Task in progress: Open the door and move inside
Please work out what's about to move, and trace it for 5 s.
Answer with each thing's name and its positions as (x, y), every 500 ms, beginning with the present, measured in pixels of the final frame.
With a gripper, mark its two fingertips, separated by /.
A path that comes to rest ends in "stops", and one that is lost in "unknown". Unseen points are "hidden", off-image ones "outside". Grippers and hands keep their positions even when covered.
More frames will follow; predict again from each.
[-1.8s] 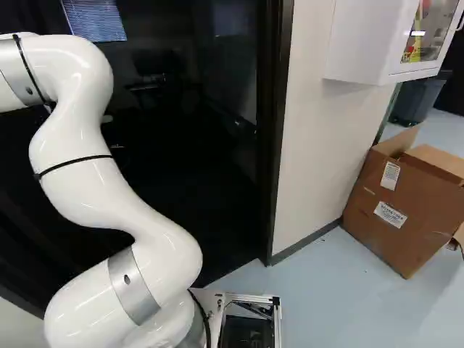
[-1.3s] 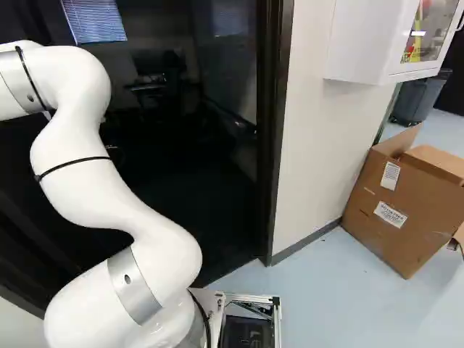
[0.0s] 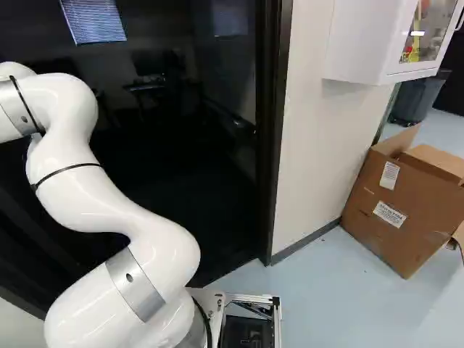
black robot gripper: (57, 141)/(80, 138) (61, 140)/(85, 137) (66, 140)/(90, 137) (71, 139)/(96, 136) (78, 138)/(104, 136) (86, 139)/(112, 136) (94, 140)/(120, 137) (103, 141)/(129, 138) (112, 142)/(139, 139) (122, 142)/(149, 140) (129, 143)/(157, 140)

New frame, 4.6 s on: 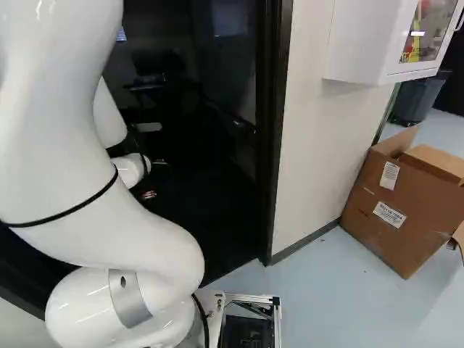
dark door: (33, 162) (33, 162) (33, 162) (33, 162) (33, 162) (33, 162) (34, 162) (41, 159) (71, 151) (94, 146) (96, 148)
black robot gripper: (124, 142)/(152, 140) (130, 143)/(158, 141) (137, 143)/(165, 141) (145, 145)/(174, 143) (156, 146)/(185, 145) (164, 148)/(194, 146) stops

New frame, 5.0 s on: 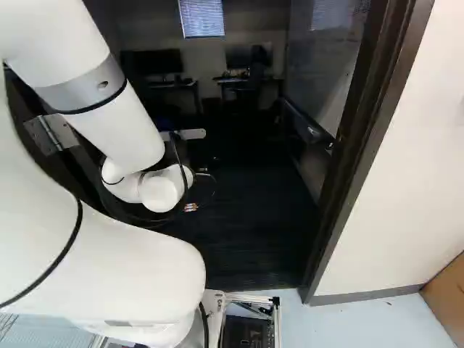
dark door: (96, 148) (83, 156) (67, 168) (49, 185) (38, 203) (36, 217) (33, 232) (29, 246) (26, 262) (24, 279) (22, 297)

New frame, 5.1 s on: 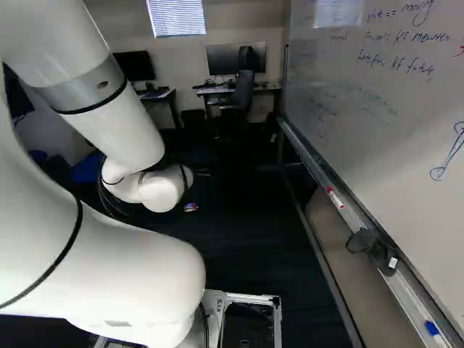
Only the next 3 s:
dark door: (22, 301) (20, 318) (19, 328) (17, 335) stops

